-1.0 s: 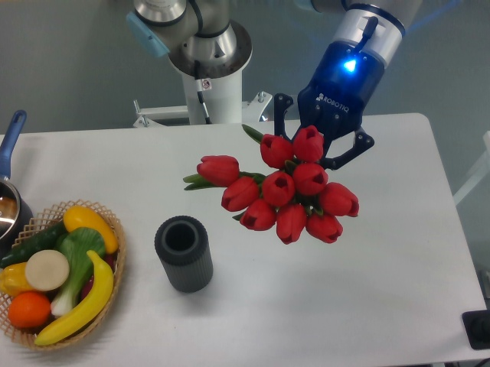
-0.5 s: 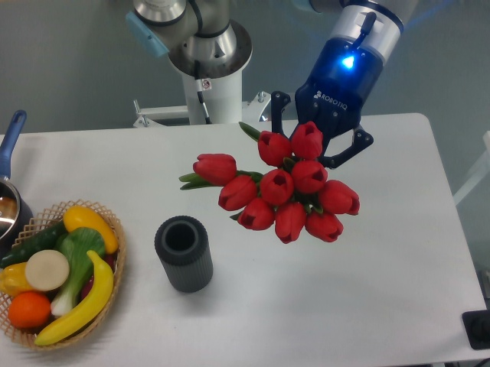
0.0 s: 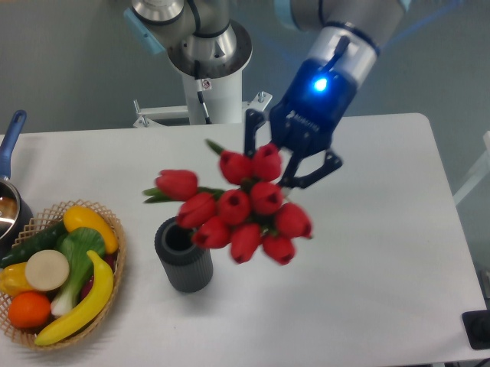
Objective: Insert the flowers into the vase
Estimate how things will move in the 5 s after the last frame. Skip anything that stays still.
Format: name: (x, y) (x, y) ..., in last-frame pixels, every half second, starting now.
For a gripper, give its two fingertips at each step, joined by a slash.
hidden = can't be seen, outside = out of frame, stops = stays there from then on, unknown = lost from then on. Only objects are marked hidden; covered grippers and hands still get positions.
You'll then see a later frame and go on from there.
bouquet of red tulips: (235, 206) (162, 216) (142, 199) (137, 174) (137, 173) (141, 182) (148, 199) (154, 211) (158, 219) stops
gripper: (265, 210)/(244, 198) (197, 234)/(180, 218) (163, 221)/(152, 204) (159, 203)/(148, 186) (158, 205)/(147, 188) (162, 213)/(151, 196) (167, 225)/(157, 208) (173, 234)/(163, 218) (175, 239)/(165, 224) (176, 242)/(166, 227) (177, 244)/(167, 229)

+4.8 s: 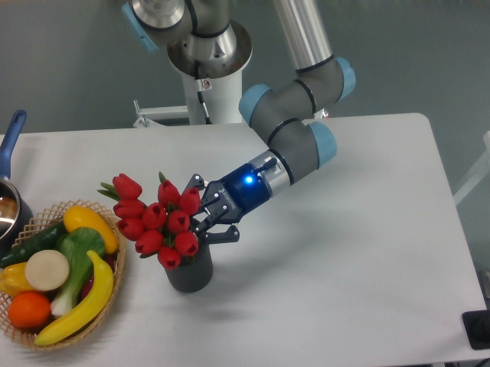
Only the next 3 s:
bouquet of red tulips: (160, 223) (158, 221) (158, 223) (163, 238) (166, 237) (169, 235) (171, 234)
gripper: (177, 243)/(167, 229) (177, 245)/(167, 230) (181, 250)/(166, 227) (188, 253)/(166, 220) (203, 251)/(175, 214) (225, 231)/(197, 200) (309, 168)/(274, 153)

